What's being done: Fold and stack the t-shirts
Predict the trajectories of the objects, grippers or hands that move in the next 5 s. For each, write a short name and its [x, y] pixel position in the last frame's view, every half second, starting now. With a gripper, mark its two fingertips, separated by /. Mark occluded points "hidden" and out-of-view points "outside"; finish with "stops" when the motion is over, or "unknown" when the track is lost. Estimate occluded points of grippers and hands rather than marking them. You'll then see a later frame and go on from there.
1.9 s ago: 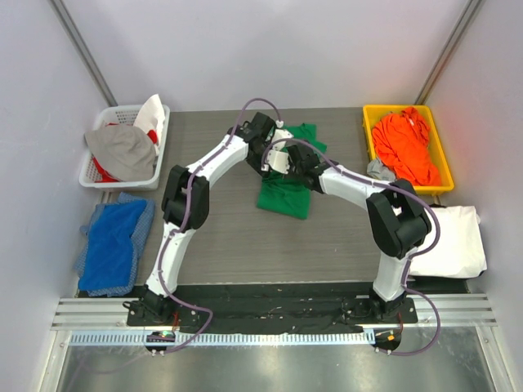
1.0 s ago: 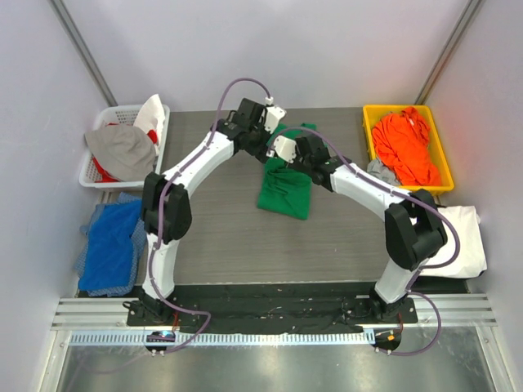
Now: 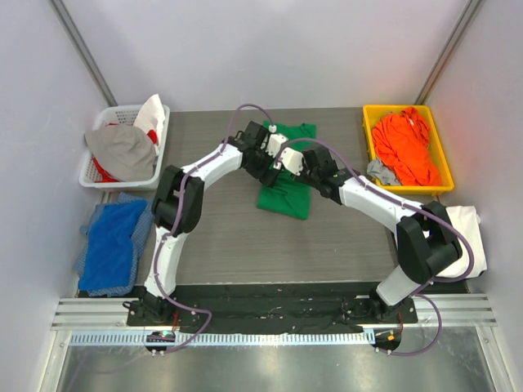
robot's left gripper: [258, 172]/[273, 184] [261, 164]/[277, 176] [258, 153]/[275, 164] [254, 162]/[271, 174] [245, 160]/[263, 172] [241, 172]/[260, 184] [236, 171]/[256, 183] [235, 165]/[255, 177] [234, 166]/[254, 178] [231, 165]/[250, 177] [230, 165]/[250, 176]
robot's right gripper: [314, 176]/[318, 167] [315, 181]/[319, 172] [314, 182]/[318, 173] [312, 177]/[316, 169] [304, 173]/[308, 165] [303, 176]/[307, 169] [301, 174]/[303, 170] [304, 171]/[304, 171] [306, 170]/[309, 165] [305, 167]/[311, 160] [300, 172]/[306, 165]

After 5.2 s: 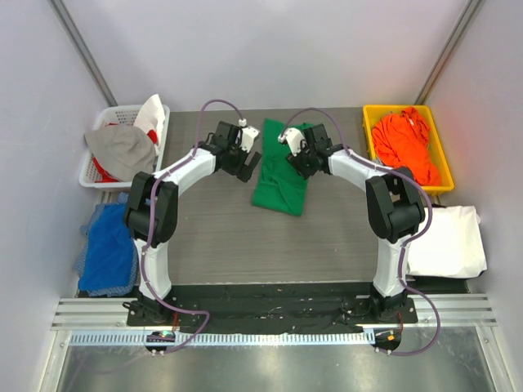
robot's left gripper: [230, 165]/[250, 176] [230, 165]/[250, 177] [229, 166]/[249, 177] [229, 169]/[249, 181] [230, 169]/[249, 181] [234, 170]/[253, 181] [247, 179]/[265, 189] [254, 186]/[272, 194] [261, 187]/[278, 197] [264, 190]/[276, 197] [267, 206]/[267, 206]
robot's right gripper: [300, 173]/[306, 166] [298, 175]/[303, 170] [301, 174]/[301, 174] [307, 168]/[307, 168] [308, 159]/[308, 159] [310, 176]/[318, 168] [313, 192]/[322, 181] [309, 212]/[316, 201] [307, 215]/[313, 206] [305, 210]/[310, 202] [306, 209]/[306, 209]

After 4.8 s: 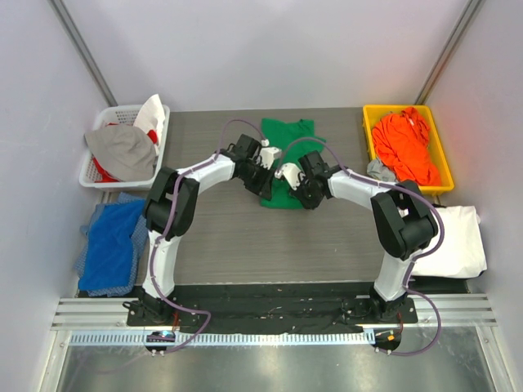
green t-shirt: [289, 163] [277, 185] [276, 182] [276, 173] [276, 165] [274, 160] [273, 154] [272, 153] [273, 158] [271, 184] [270, 188]
robot's left gripper: [267, 197]/[271, 199] [261, 226]/[261, 226] [259, 218]/[259, 219] [257, 175]/[257, 175] [258, 159]/[258, 160] [257, 148]/[258, 148] [256, 139]/[257, 139] [255, 143]/[256, 143] [253, 171]/[253, 171] [249, 209]/[249, 209] [248, 212]/[248, 212]
robot's right gripper: [306, 206]/[306, 205] [302, 222]/[302, 222] [303, 218]/[303, 218] [303, 181]/[303, 181] [301, 157]/[301, 157] [299, 153]/[299, 153] [297, 141]/[297, 141] [297, 145]/[297, 145] [299, 178]/[299, 178] [296, 217]/[296, 217] [297, 218]/[297, 218]

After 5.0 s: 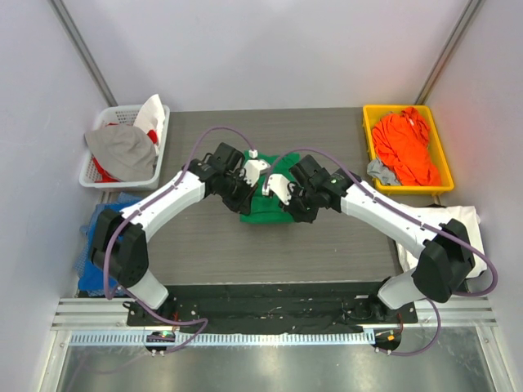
green t-shirt: [270, 188] [272, 186] [275, 181] [274, 175] [273, 168] [272, 162] [271, 157] [270, 160] [272, 174] [271, 193] [270, 201]
robot's left gripper: [248, 212]/[248, 212] [249, 198]/[249, 198] [253, 176]/[254, 177] [254, 162]/[254, 162] [255, 157]/[255, 157] [253, 149]/[253, 150] [251, 141]/[252, 141] [251, 155]/[251, 155] [250, 187]/[250, 187] [248, 219]/[248, 219] [247, 227]/[247, 227]
robot's right gripper: [297, 218]/[297, 218] [298, 201]/[298, 201] [300, 174]/[300, 174] [298, 159]/[298, 159] [298, 157]/[298, 157] [296, 147]/[296, 147] [294, 140]/[294, 140] [297, 158]/[297, 158] [298, 190]/[298, 190] [297, 217]/[297, 217] [298, 226]/[298, 226]

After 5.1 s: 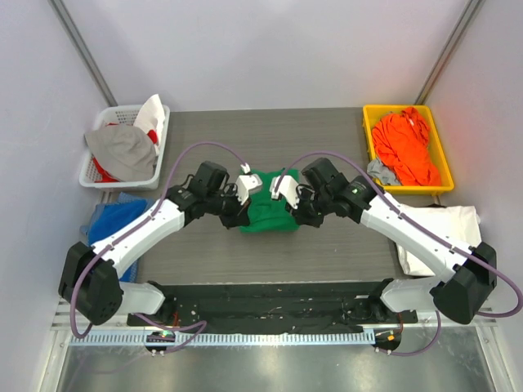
green t-shirt: [270, 202] [274, 200] [274, 190] [273, 189] [272, 184] [271, 178] [270, 176] stops
robot's left gripper: [248, 221]/[248, 222] [251, 193]/[251, 194] [252, 176]/[252, 176] [252, 173]/[252, 173] [255, 165]/[255, 165] [247, 157]/[255, 162] [239, 139]/[252, 147] [239, 145]/[253, 153] [248, 158]/[261, 166] [249, 160]/[261, 167] [248, 151]/[260, 158]
robot's right gripper: [298, 220]/[298, 220] [301, 194]/[301, 194] [299, 170]/[299, 170] [298, 176]/[298, 176] [298, 170]/[299, 169] [300, 158]/[303, 152] [299, 152]/[303, 146] [303, 157]/[307, 151] [296, 156]/[301, 149] [293, 164]/[297, 157] [289, 161]/[294, 155]

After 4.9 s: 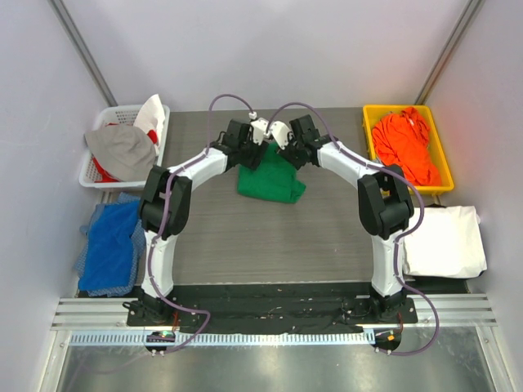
robot's left gripper: [248, 155]/[260, 162] [246, 153]/[257, 159] [245, 151]/[255, 157] [241, 134]/[255, 143] [241, 149]/[262, 161] [244, 155]/[264, 167] [241, 161]/[261, 173] stops
robot's right gripper: [290, 163]/[295, 157] [288, 166]/[292, 160] [289, 168]/[293, 162] [298, 159]/[311, 147] [301, 179]/[317, 174] [294, 175]/[306, 176] [287, 168]/[296, 171] [282, 170]/[290, 173] [276, 177]/[283, 179] [268, 187]/[272, 188] [280, 194]/[280, 194]

